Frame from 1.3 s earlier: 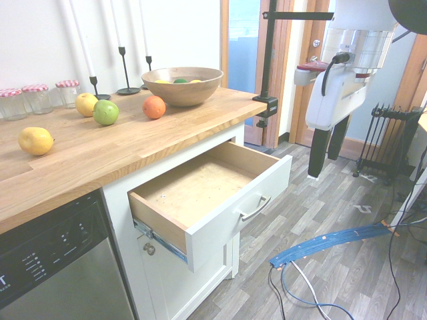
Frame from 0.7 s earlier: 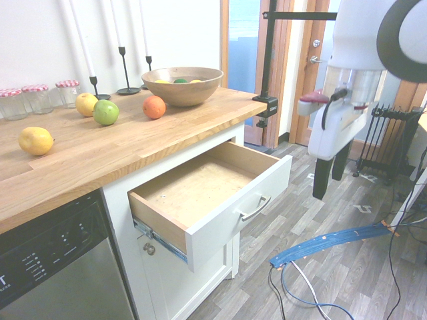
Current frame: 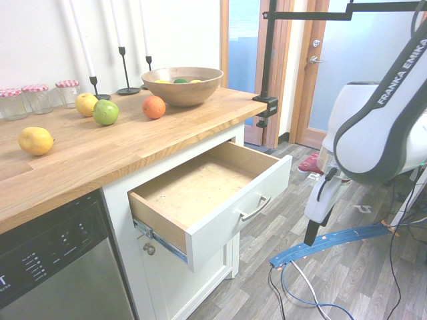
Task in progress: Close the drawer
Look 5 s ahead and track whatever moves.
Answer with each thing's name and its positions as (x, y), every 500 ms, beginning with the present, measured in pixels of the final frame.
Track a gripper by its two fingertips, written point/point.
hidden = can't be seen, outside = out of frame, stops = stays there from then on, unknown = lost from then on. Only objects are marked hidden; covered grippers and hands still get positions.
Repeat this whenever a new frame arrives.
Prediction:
white wooden drawer: (209, 196) (209, 196) (209, 196) (209, 196) (209, 196) (208, 196) (203, 193) (192, 187) (183, 182) (176, 179) (171, 176)
white gripper with black fingers: (308, 245)/(323, 225) (295, 242)/(310, 223) (293, 240)/(305, 226) (294, 235)/(302, 228) (291, 232)/(295, 229) (272, 225)/(276, 224) (252, 219)/(256, 218) (237, 211)/(240, 209) (225, 200)/(228, 199) (215, 197)/(219, 196) (208, 197)/(212, 196)

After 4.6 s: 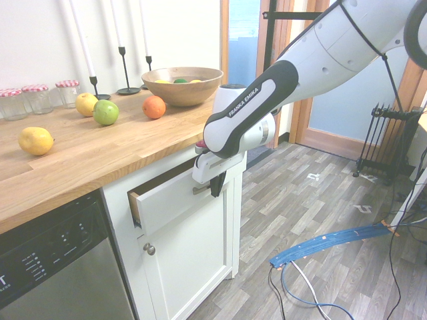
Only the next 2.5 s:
white gripper with black fingers: (213, 197)/(217, 195) (207, 197)/(210, 196) (221, 190)/(224, 188) (235, 182)/(239, 181) (278, 178)/(282, 176) (308, 182)/(317, 176)

